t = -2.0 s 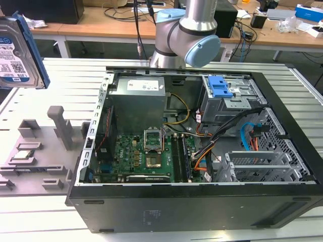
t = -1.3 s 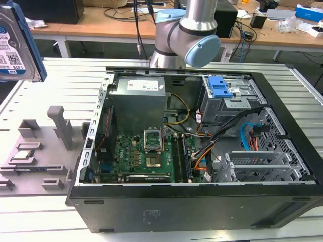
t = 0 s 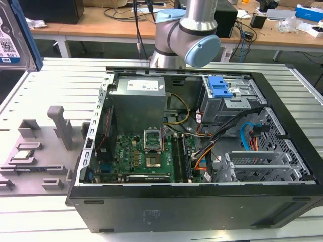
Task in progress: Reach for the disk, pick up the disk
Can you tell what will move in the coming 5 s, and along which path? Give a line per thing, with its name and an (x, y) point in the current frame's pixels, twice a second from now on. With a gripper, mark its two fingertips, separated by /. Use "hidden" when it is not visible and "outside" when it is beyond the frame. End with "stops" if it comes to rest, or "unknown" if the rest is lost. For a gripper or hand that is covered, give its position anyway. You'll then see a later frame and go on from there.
hard disk in blue caddy: (2, 31) (1, 28) (4, 27) (11, 27) (21, 27) (31, 27) (41, 27) (51, 27) (63, 28) (76, 28) (91, 28)
black robot gripper: outside outside outside outside outside outside outside (30, 13)/(33, 8) (43, 13)/(46, 8) (57, 14)/(60, 9) (74, 14)/(76, 9)

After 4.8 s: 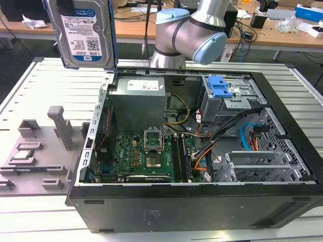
hard disk in blue caddy: (84, 28) (101, 29) (116, 29) (128, 29) (140, 29) (152, 30) (165, 30) (177, 30) (188, 31) (198, 31) (207, 32)
black robot gripper: (66, 14)/(69, 9) (86, 15)/(88, 10) (103, 16)/(104, 11) (115, 17)/(116, 11) (128, 17)/(129, 12) (142, 17)/(142, 12) (155, 18)/(155, 13) (168, 18)/(168, 13) (181, 19)/(180, 14) (192, 19)/(190, 14) (201, 20)/(199, 15)

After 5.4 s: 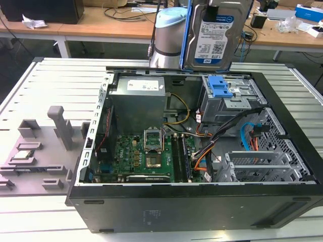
hard disk in blue caddy: (215, 32) (218, 32) (222, 33) (225, 34) (228, 37) (230, 41) (233, 45) (236, 49) (238, 53) (242, 57) (246, 63)
black robot gripper: (209, 20)/(207, 15) (213, 21)/(211, 16) (217, 22)/(214, 16) (221, 22)/(218, 17) (223, 26)/(221, 21) (226, 30)/(223, 24) (229, 34)/(226, 29) (231, 38)/(228, 32) (234, 42)/(231, 36) (237, 47)/(234, 41) (242, 53)/(238, 47)

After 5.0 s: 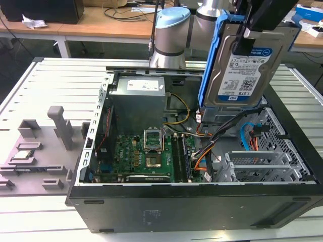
hard disk in blue caddy: (246, 63) (248, 66) (250, 70) (252, 73) (255, 76) (259, 80) (262, 84) (268, 87) (278, 88) (284, 89) (288, 91)
black robot gripper: (242, 53)/(238, 47) (244, 57)/(240, 50) (246, 60)/(243, 53) (249, 64)/(245, 57) (252, 68)/(248, 60) (256, 72)/(251, 65) (259, 76)/(255, 69) (266, 79)/(262, 72) (277, 80)/(272, 73) (284, 81)/(279, 73) (288, 83)/(283, 76)

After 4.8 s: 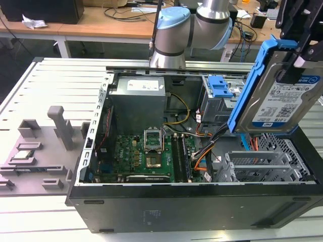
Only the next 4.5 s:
hard disk in blue caddy: (287, 90) (290, 93) (290, 97) (290, 99) (291, 103) (292, 108) (293, 116) (293, 121) (291, 125) (288, 130)
black robot gripper: (287, 82)/(282, 74) (290, 85)/(285, 78) (290, 90)/(284, 82) (290, 93)/(285, 85) (292, 97)/(286, 90) (293, 102)/(287, 94) (294, 111)/(289, 103) (294, 117)/(288, 109) (292, 121)/(287, 113) (289, 126)/(284, 118)

